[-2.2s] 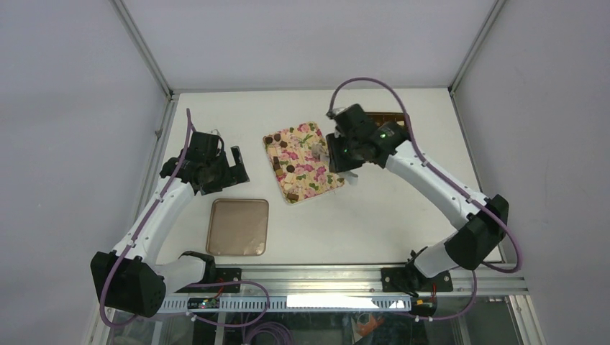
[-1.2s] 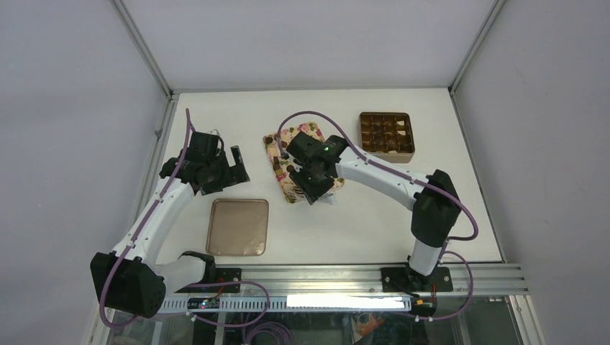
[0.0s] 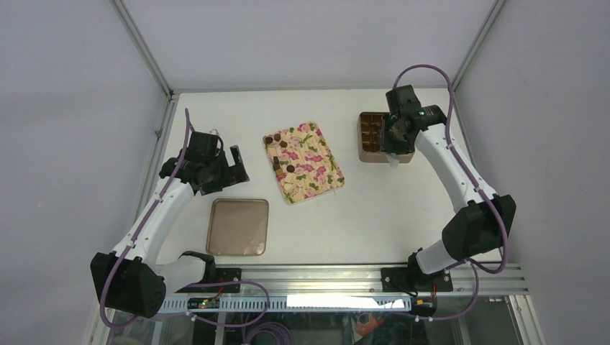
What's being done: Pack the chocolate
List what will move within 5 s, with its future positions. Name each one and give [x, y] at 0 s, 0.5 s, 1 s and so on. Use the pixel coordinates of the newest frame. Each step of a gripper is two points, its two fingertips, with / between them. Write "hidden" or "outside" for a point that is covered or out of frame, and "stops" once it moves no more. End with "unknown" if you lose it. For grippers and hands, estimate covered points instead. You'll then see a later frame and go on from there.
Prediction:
white tongs: [392, 146] [393, 147] [393, 147] [363, 150] [330, 160] [309, 169] [304, 166] [302, 170] [302, 173] [303, 173] [319, 159]
robot's right gripper: [384, 152]/[391, 153] [386, 157]/[394, 158] [385, 158]/[394, 159] [371, 152]/[380, 153] [318, 178]/[326, 175] [306, 179]/[315, 175] [302, 178]/[312, 173] [304, 180]/[313, 175] [304, 181]/[312, 177] [306, 179]/[313, 175] [317, 162]/[324, 159]

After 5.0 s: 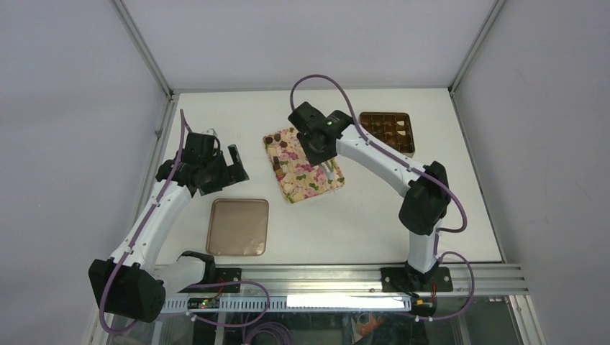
white tongs: [319, 159] [343, 147] [366, 135] [374, 127] [372, 125] [370, 126] [334, 159] [309, 178] [300, 180] stops
robot's right gripper: [317, 162]/[325, 158] [358, 145]/[367, 143] [372, 138]/[380, 138] [370, 132]/[378, 133] [368, 131]/[377, 131] [366, 127]/[373, 127] [315, 174]/[323, 171] [303, 192]/[312, 188] [299, 195]/[308, 190] [304, 196]/[313, 189] [305, 196]/[312, 190]

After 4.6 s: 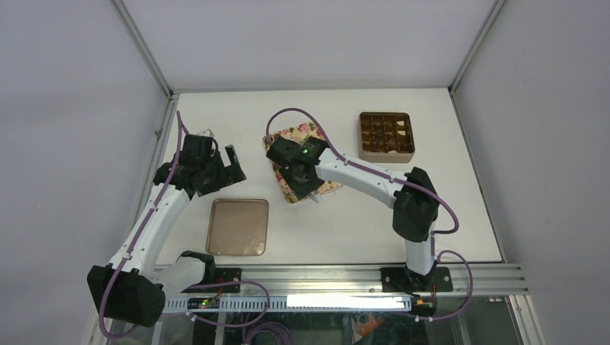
white tongs: [299, 183] [300, 185] [327, 165] [376, 138] [377, 129] [375, 128] [370, 130] [329, 153] [309, 167] [301, 173] [303, 175]
robot's right gripper: [304, 196]/[313, 189] [305, 196]/[312, 190] [320, 175]/[329, 171] [370, 147]/[380, 147] [373, 138]/[382, 139] [370, 137]/[379, 137] [369, 136]/[378, 136] [327, 147]/[337, 145] [305, 179]/[315, 175] [300, 186]/[310, 182] [296, 190]/[303, 187]

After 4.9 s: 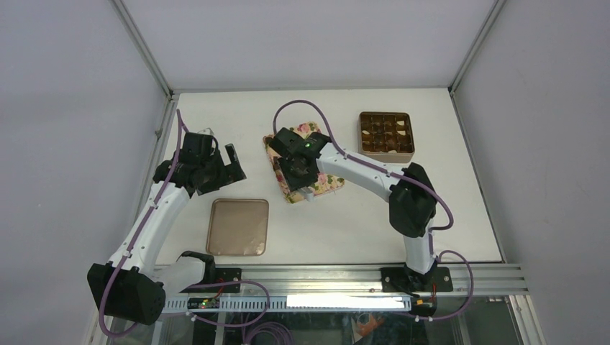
white tongs: [296, 178] [321, 165] [345, 152] [376, 141] [377, 141] [375, 140] [370, 134] [322, 156] [298, 175] stops
robot's right gripper: [295, 190]/[303, 186] [302, 188]/[309, 185] [340, 157]/[348, 156] [373, 150]/[381, 151] [373, 149]/[381, 149] [370, 148]/[378, 149] [369, 143]/[378, 143] [312, 166]/[321, 164] [293, 183]/[303, 179] stops

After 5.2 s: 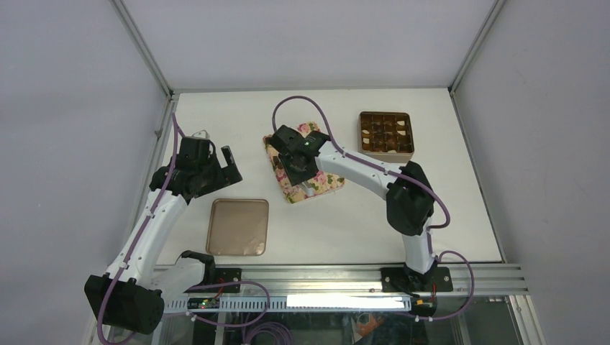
white tongs: [296, 174] [325, 159] [377, 156] [376, 156] [374, 151] [391, 152] [421, 172] [421, 198] stops
robot's left gripper: [213, 188]/[240, 177] [212, 188]/[240, 177] [212, 188]/[240, 177] [212, 188]/[240, 177] [212, 188]/[240, 177] [213, 188]/[240, 177] [217, 192]/[244, 182] [216, 196]/[242, 184] [212, 167]/[239, 152] [193, 161]/[222, 144] [190, 163]/[219, 145]
robot's right gripper: [296, 182]/[303, 179] [321, 161]/[329, 159] [373, 164]/[381, 165] [373, 163]/[381, 163] [368, 158]/[379, 159] [375, 150]/[384, 151] [425, 178]/[435, 183] [410, 185]/[435, 200] [323, 175]/[351, 178] [258, 222]/[282, 218] [270, 222]/[276, 221]

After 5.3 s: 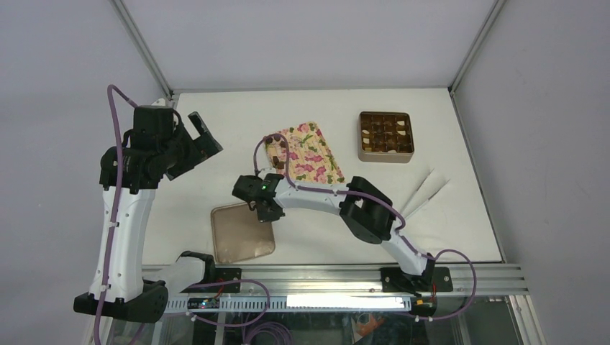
square rose-gold tin lid: [242, 232] [278, 195] [288, 185] [294, 177] [289, 171] [280, 172] [281, 177] [277, 175] [324, 143] [379, 132] [385, 121]
robot's left gripper: [191, 165]/[220, 147] [208, 172]/[235, 158] [250, 182]/[268, 170] [271, 181]/[280, 175] [273, 172]/[274, 171] [265, 165]/[268, 163] [264, 175]/[266, 173] [261, 175]/[264, 173] [253, 167]/[274, 146] [281, 136]/[301, 119] [322, 141]/[343, 130]
robot's right gripper: [272, 218]/[272, 218] [310, 185]/[310, 185] [335, 172]/[335, 172] [327, 174]/[327, 174] [319, 174]/[336, 176] [302, 198]/[318, 180] [276, 210]/[286, 186] [276, 185]/[277, 184] [328, 158]/[329, 158] [393, 126]/[394, 127] [390, 110]/[391, 111]

